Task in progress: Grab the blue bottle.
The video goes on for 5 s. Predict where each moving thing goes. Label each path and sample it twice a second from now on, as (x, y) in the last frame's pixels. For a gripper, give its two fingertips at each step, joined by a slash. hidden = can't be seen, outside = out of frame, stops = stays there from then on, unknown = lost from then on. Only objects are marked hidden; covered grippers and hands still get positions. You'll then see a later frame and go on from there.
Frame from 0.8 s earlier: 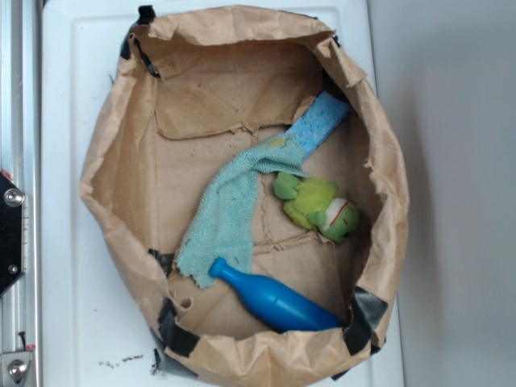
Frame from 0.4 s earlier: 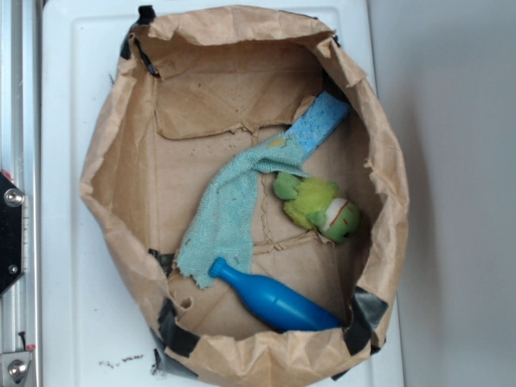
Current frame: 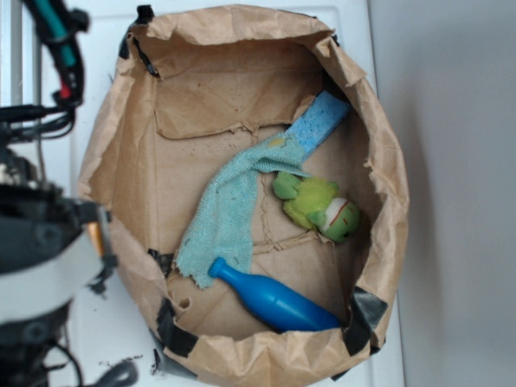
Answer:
black robot gripper: (52, 198)/(52, 294) outside (60, 173)/(60, 278) (84, 193)/(83, 293) (200, 192)/(197, 288) (252, 164)/(250, 260) (253, 179)/(243, 270) (251, 233)/(234, 318) (255, 248)/(243, 330) (251, 251)/(241, 329) (236, 246)/(227, 324)

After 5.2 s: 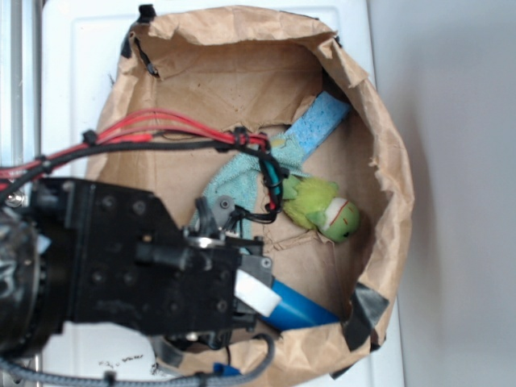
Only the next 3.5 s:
blue plastic bottle: (279, 302) (281, 306) (281, 307) (291, 309) (295, 303) (295, 300) hidden (258, 165)
black robot gripper: (227, 241)/(221, 318) (231, 243)/(222, 315) (231, 244)/(223, 314) (277, 252)/(260, 331) (287, 258)/(269, 324) (286, 267)/(271, 314) (278, 246)/(263, 294) (244, 140)/(235, 192)

